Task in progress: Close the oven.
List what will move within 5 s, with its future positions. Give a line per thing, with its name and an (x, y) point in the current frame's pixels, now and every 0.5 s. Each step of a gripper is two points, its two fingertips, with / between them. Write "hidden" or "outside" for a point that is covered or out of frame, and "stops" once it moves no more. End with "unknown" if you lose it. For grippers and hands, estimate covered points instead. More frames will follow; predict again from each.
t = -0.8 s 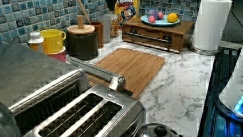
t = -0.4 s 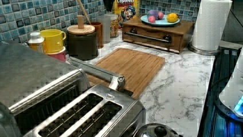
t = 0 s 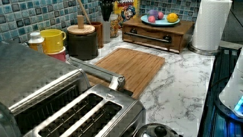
toaster oven door: (85, 81) (85, 81) (85, 81) (85, 81) (85, 81) (85, 81) (85, 81) (85, 80) (85, 79) (83, 77) (78, 72)
black robot gripper: (105, 21)/(107, 22) (105, 33)/(107, 34) (104, 46)/(106, 47) (101, 60)/(104, 61) (100, 72)/(103, 73) (99, 72)/(102, 74) (99, 73)/(102, 75) (99, 72)/(101, 74) (97, 70)/(100, 71) (93, 64)/(96, 65) (83, 56)/(86, 57)

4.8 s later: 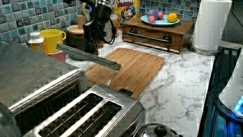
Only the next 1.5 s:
toaster oven door: (80, 73) (74, 72) (67, 71) (62, 70)
black robot gripper: (87, 58)/(90, 59) (76, 54)/(79, 55) (65, 50)/(68, 51) (55, 47)/(58, 48)

